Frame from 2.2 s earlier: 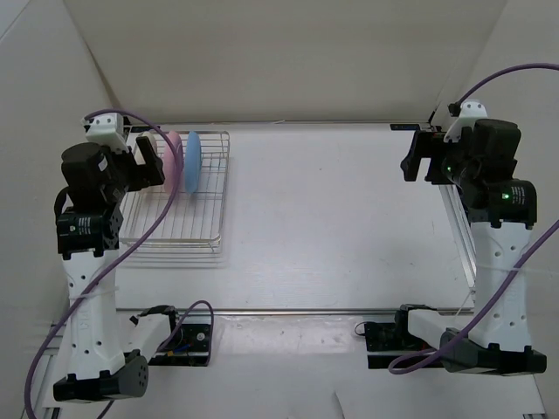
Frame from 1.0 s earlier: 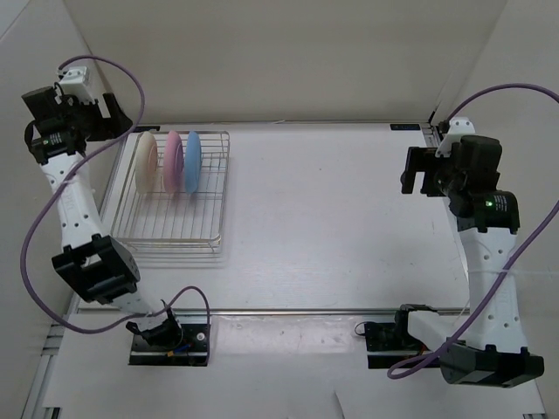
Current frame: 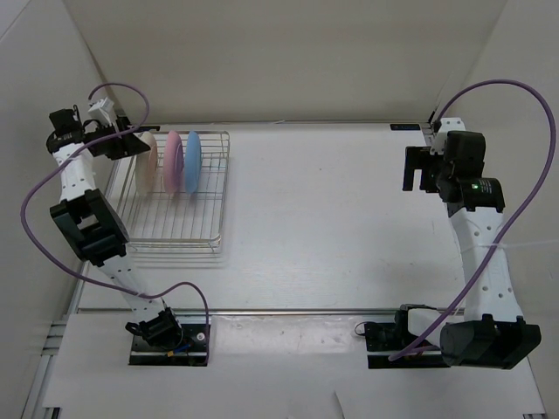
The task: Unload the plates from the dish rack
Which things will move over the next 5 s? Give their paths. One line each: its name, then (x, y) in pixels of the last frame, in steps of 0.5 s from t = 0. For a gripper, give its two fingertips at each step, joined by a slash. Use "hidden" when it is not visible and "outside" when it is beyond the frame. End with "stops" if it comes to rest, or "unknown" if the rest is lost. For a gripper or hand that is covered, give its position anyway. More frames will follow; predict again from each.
cream plate: (147, 162) (146, 162) (140, 153) (126, 116) hidden (263, 181) (294, 181) (316, 179) (318, 173) (323, 158) (327, 179)
robot's left gripper: (139, 149)/(149, 147) (147, 154)/(148, 153) (141, 142)/(142, 141) (124, 108)/(125, 108) (214, 160)/(216, 162) (243, 220)/(242, 222) (303, 219)/(303, 221) (322, 215)/(321, 217) (316, 205)/(313, 215) (293, 141)/(299, 176) (140, 136)/(175, 154)
robot's right gripper: (409, 178)/(445, 178) (408, 178)/(444, 178) (405, 179)/(440, 179) (402, 179)/(437, 178) (392, 155)/(427, 148) (357, 175)/(383, 160) (345, 167)/(368, 151) (343, 172)/(357, 162) (350, 161)/(350, 161) (355, 154)/(355, 154) (355, 172)/(355, 172)

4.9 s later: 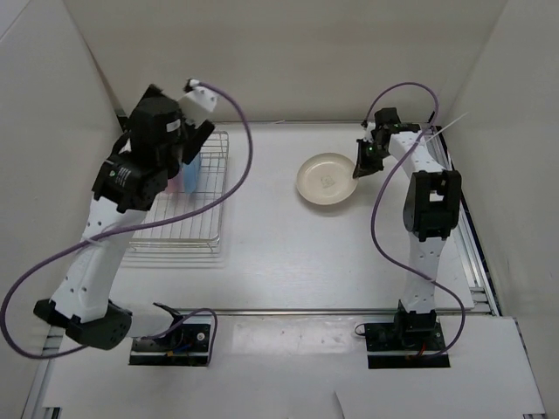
pink plate: (173, 162) (173, 162) (173, 162) (173, 162) (173, 162) (173, 162) (161, 154) (155, 111) (148, 139) (172, 141) (247, 157)
blue plate: (192, 162) (192, 162) (192, 162) (192, 162) (192, 162) (191, 162) (184, 162) (180, 163) stops
wire dish rack: (171, 190) (171, 190) (171, 190) (171, 190) (171, 190) (170, 190) (163, 191) stops
robot's left gripper: (150, 113)/(185, 135) (152, 157)/(184, 167) (123, 143)/(156, 144) (144, 154)/(162, 152) (162, 149)/(173, 148) (171, 152)/(172, 152) (158, 147)/(159, 147) (152, 113)/(153, 114) (158, 174)/(159, 175) (176, 174)/(176, 174) (232, 194)/(231, 195)
robot's right gripper: (355, 176)/(355, 176) (346, 169)/(363, 170) (354, 158)/(376, 160) (365, 157)/(388, 156) (363, 164)/(386, 163) (363, 167)/(385, 166) (362, 171)/(385, 170) (362, 167)/(384, 166) (361, 157)/(382, 150) (355, 164)/(376, 152) (340, 155)/(361, 140)

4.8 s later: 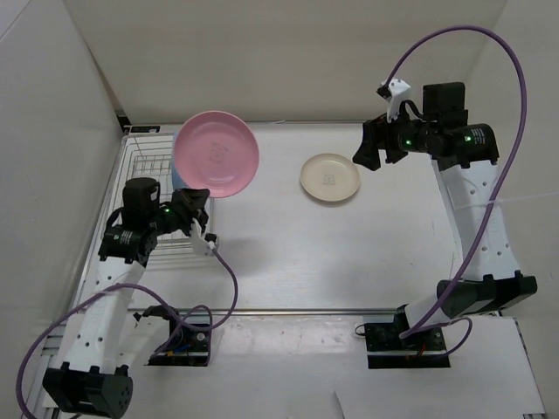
pink plate: (216, 154) (292, 163) (296, 159) (299, 162) (328, 159) (336, 157) (331, 164) (331, 166) (330, 170) (328, 175) (328, 176)
robot's left gripper: (210, 192)/(209, 193) (273, 197)/(273, 198) (286, 192)/(286, 193) (289, 190)/(285, 201) (244, 92)/(264, 125) (135, 141)/(168, 145) (135, 149)/(167, 150) (135, 152)/(168, 153) (137, 155)/(170, 156) (138, 160)/(171, 161) (153, 179)/(176, 178)
robot's right gripper: (353, 159)/(374, 146) (313, 166)/(330, 150) (327, 152)/(332, 148) (332, 149)/(332, 148) (371, 150)/(372, 150) (365, 158)/(365, 158) (360, 168)/(360, 168) (359, 169)/(359, 169) (357, 169)/(358, 169) (348, 169)/(366, 171) (365, 151)/(387, 151)

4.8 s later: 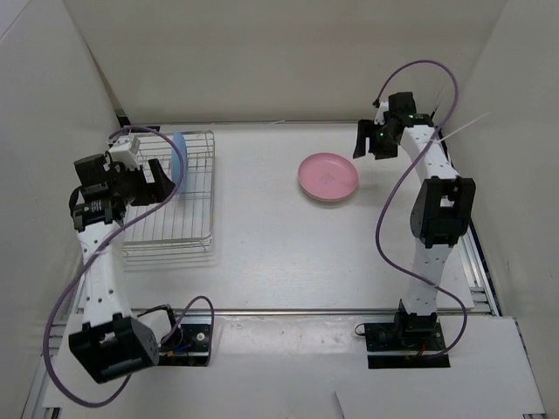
blue plate: (179, 163) (179, 163) (179, 163) (179, 163) (180, 163) (176, 156) (185, 148) (239, 173) (278, 182) (317, 191) (320, 185)
robot's left gripper: (148, 187)/(175, 185) (158, 161)/(177, 162) (168, 154)/(174, 154) (169, 154)/(175, 153) (180, 155)/(180, 155) (177, 150)/(177, 150) (179, 139)/(179, 139) (232, 210)/(232, 210) (271, 223)/(271, 223) (306, 232)/(306, 232) (313, 226)/(313, 226)
robot's right gripper: (355, 156)/(376, 158) (370, 162)/(392, 162) (369, 169)/(391, 169) (369, 173)/(390, 173) (369, 174)/(390, 175) (368, 175)/(390, 175) (366, 166)/(387, 166) (345, 163)/(363, 156) (333, 165)/(350, 152) (336, 166)/(354, 154) (341, 164)/(348, 160)

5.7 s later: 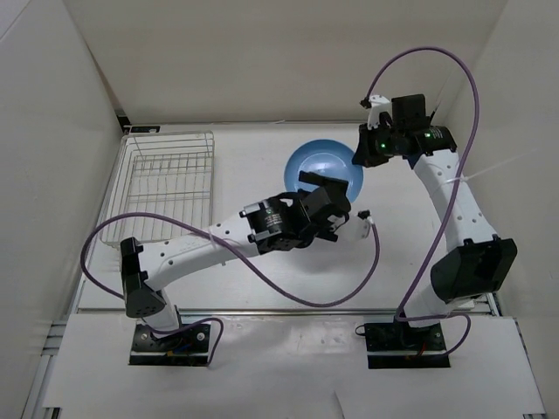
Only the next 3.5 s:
blue plate: (323, 175) (331, 165) (331, 161) (327, 166) (327, 170) stops
robot's left gripper: (312, 174)/(308, 207) (145, 107)/(179, 123) (157, 153)/(188, 157) (150, 153)/(182, 158) (150, 153)/(181, 159) (151, 153)/(182, 161) (150, 183)/(178, 183) (115, 179)/(144, 174)
robot's right gripper: (354, 160)/(354, 160) (362, 161)/(362, 161) (361, 152)/(361, 152) (354, 163)/(354, 163) (355, 165)/(355, 165) (348, 165)/(361, 167) (372, 147)/(398, 150) (434, 168)/(467, 174)

